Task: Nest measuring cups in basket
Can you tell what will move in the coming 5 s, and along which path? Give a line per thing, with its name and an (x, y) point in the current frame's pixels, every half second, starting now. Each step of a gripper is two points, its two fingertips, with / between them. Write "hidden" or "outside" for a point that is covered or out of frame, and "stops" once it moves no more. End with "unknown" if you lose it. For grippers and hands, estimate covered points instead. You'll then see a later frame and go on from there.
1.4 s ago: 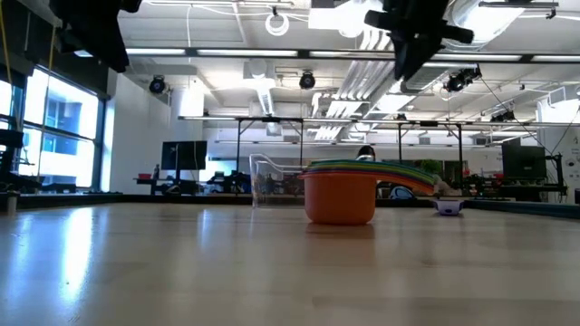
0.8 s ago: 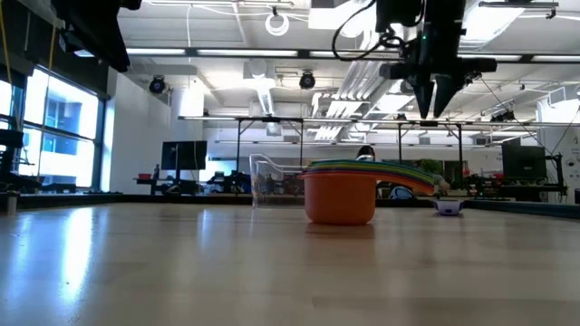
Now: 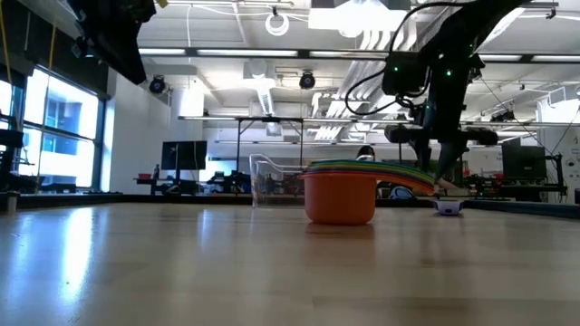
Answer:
small purple measuring cup: (448, 206) (449, 207) (450, 207) (441, 202) (419, 162) (395, 117) (372, 78) (359, 81) (356, 124) (357, 140) (362, 146)
robot's right gripper: (422, 177)/(434, 178) (425, 201)/(438, 200) (430, 206)/(438, 205) (430, 203)/(431, 203) (411, 163)/(411, 163) (373, 106)/(373, 106) (343, 78)/(343, 78) (339, 64)/(339, 64) (336, 134)/(336, 134) (345, 142)/(344, 142) (347, 143)/(347, 143)

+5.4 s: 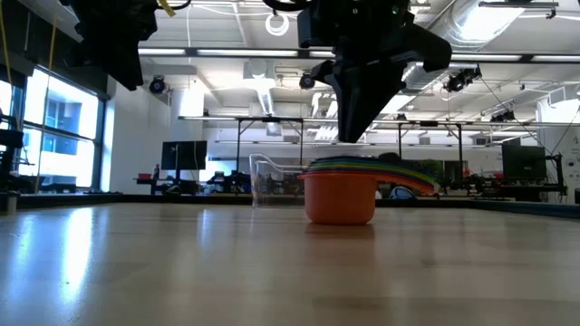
robot's left gripper: (135, 90)/(140, 86) (134, 86)/(137, 83) (148, 88)/(149, 83) (155, 76)/(152, 67) (146, 58)/(141, 49) (142, 71)/(136, 64) stops
robot's right gripper: (349, 143)/(344, 143) (334, 130)/(331, 129) (296, 77)/(296, 78) (284, 54)/(286, 56) (283, 55)/(286, 57) (300, 67)/(303, 69) (314, 75)/(317, 77) (337, 82)/(339, 84) (356, 76)/(357, 78) (387, 53)/(386, 58) (406, 50)/(401, 61)

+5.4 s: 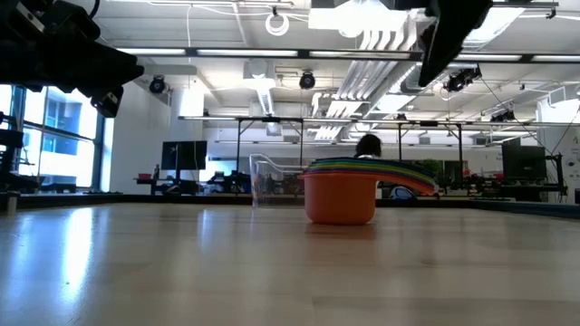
small purple measuring cup: (361, 166) (361, 166) (361, 166) (361, 166) (360, 166) (357, 165) (353, 165) (345, 157) (326, 136) (306, 106) (304, 124)
stack of colorful measuring cups with orange outer cup: (355, 190) (355, 190) (355, 190) (355, 190) (355, 190) (351, 189) (348, 189) (339, 180) (319, 158) (298, 122) (297, 137)
robot's right gripper: (428, 71)/(421, 87) (414, 108)/(402, 122) (407, 149)/(393, 159) (405, 177)/(391, 183) (404, 190)/(395, 193) (398, 191)/(394, 191) (392, 190)/(391, 190) (392, 190)/(391, 190) (365, 166)/(365, 167) (329, 128)/(330, 128) (322, 142)/(326, 142)

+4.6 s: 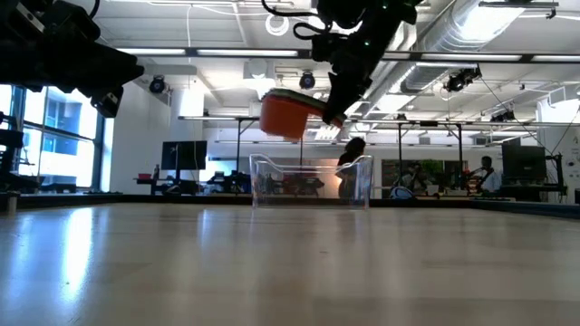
small purple measuring cup: (302, 100) (304, 130) (307, 165) (307, 175) stops
stack of colorful measuring cups with orange outer cup: (294, 114) (298, 142) (302, 176) (303, 187) stops
robot's right gripper: (324, 122)/(326, 123) (320, 149)/(324, 149) (323, 184)/(327, 184) (323, 186)/(329, 186) (319, 172)/(326, 173) (317, 116)/(323, 123) (364, 62)/(364, 76) (431, 64)/(423, 79) (446, 87)/(436, 99) (447, 108)/(439, 120) (447, 109)/(439, 120)

